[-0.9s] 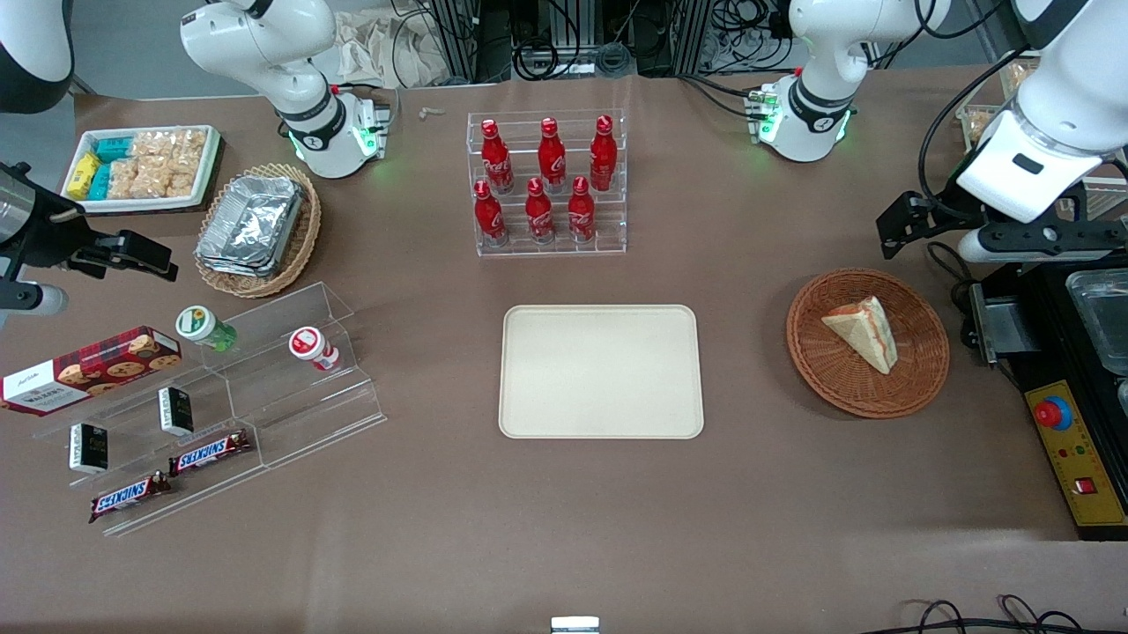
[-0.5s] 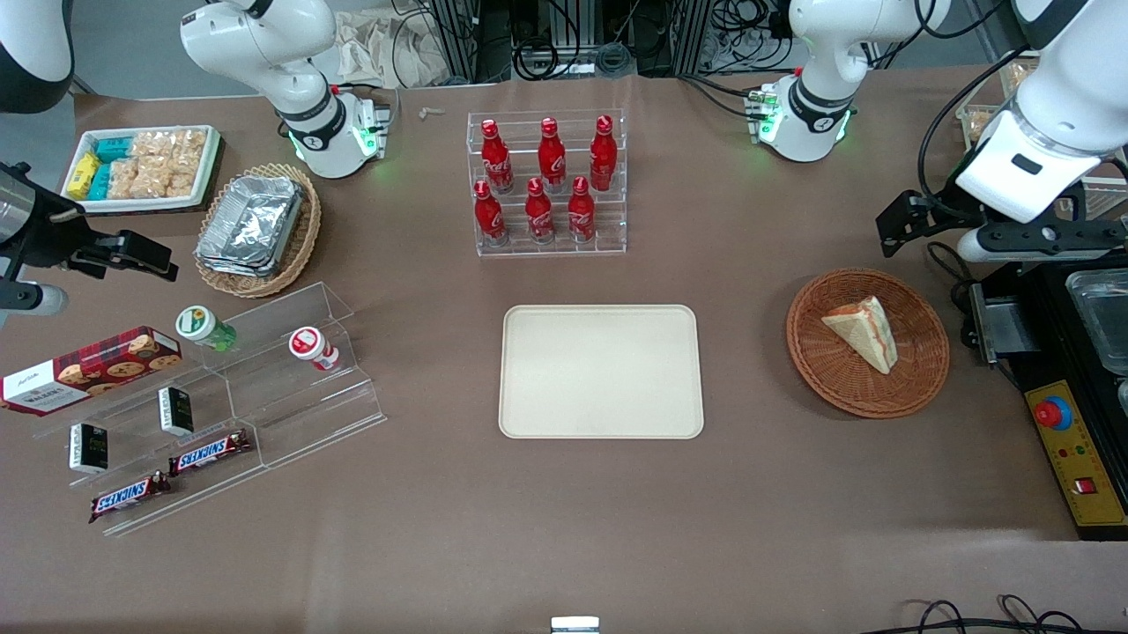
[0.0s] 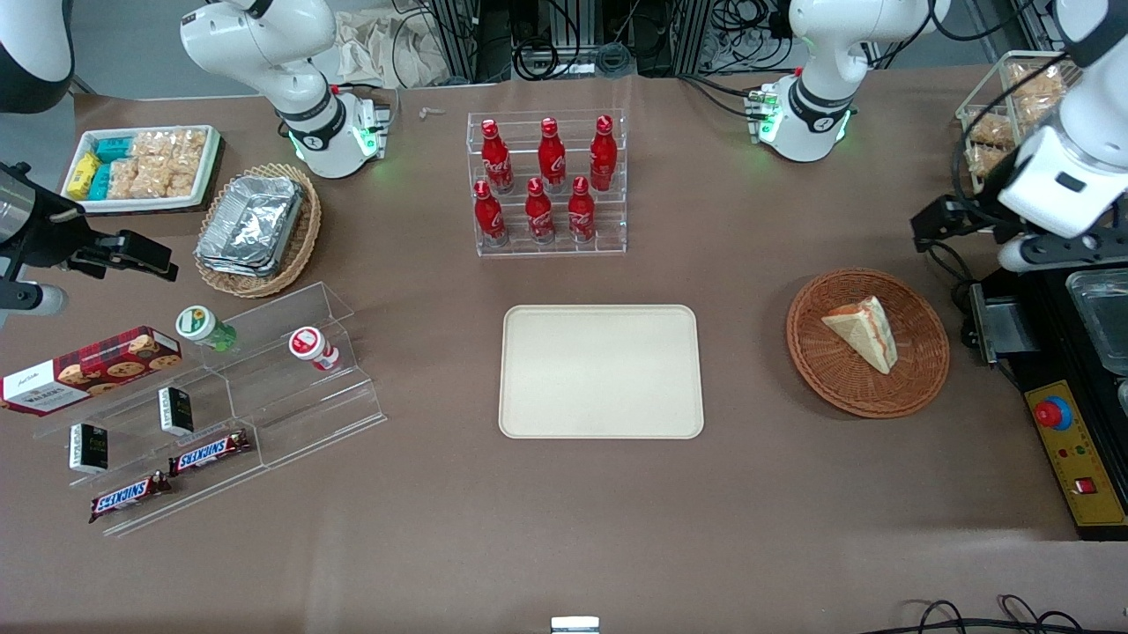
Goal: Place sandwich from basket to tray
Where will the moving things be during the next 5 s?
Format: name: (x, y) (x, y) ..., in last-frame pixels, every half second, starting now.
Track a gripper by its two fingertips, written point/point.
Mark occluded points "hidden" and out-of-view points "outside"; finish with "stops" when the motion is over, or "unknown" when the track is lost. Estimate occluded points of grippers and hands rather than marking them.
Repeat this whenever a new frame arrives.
triangular sandwich: (864, 331) (864, 331) (864, 331) (864, 331) (864, 331) (864, 331) (865, 330) (880, 317) (810, 307) (717, 331) (688, 354)
gripper: (920, 248)/(991, 240) (944, 281)/(1001, 251) (910, 309)/(948, 275) (871, 329)/(904, 295) (861, 336)/(893, 302) (853, 342)/(884, 309) (858, 338)/(871, 323) (878, 314)/(890, 304) (809, 301)/(820, 295) (710, 315)/(721, 313) (682, 344)/(692, 343)

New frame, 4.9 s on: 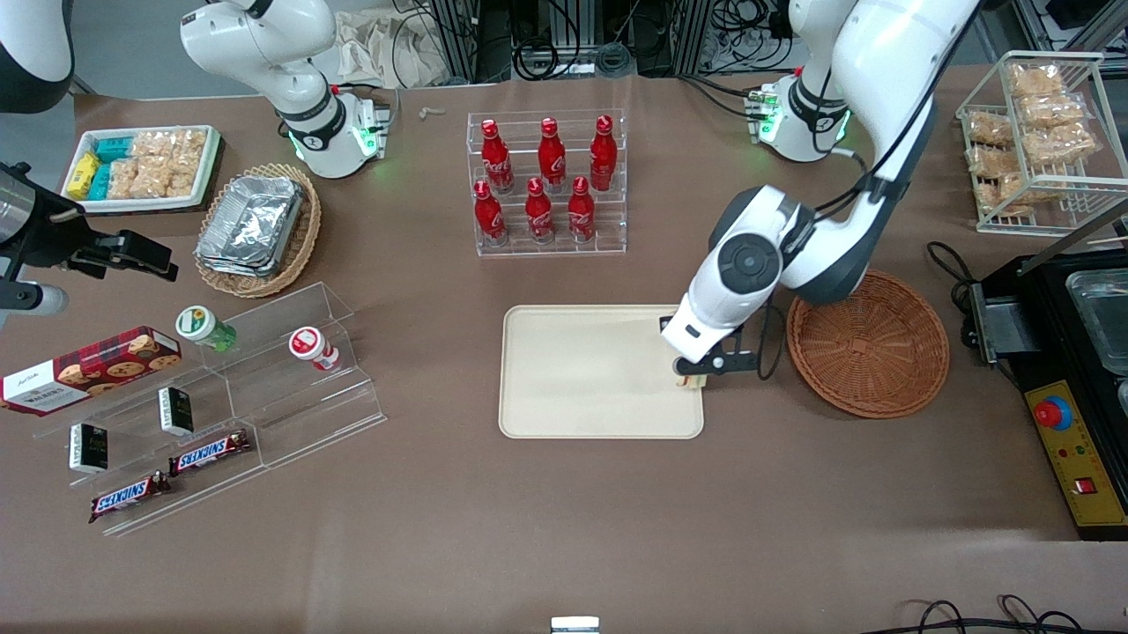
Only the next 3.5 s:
gripper: (684, 339)/(695, 338) (681, 349)/(691, 349) (673, 350)/(695, 350) (660, 356)/(708, 355) (700, 352)/(755, 344) (763, 336)/(825, 326) (856, 300)/(922, 295) (880, 281)/(948, 276)

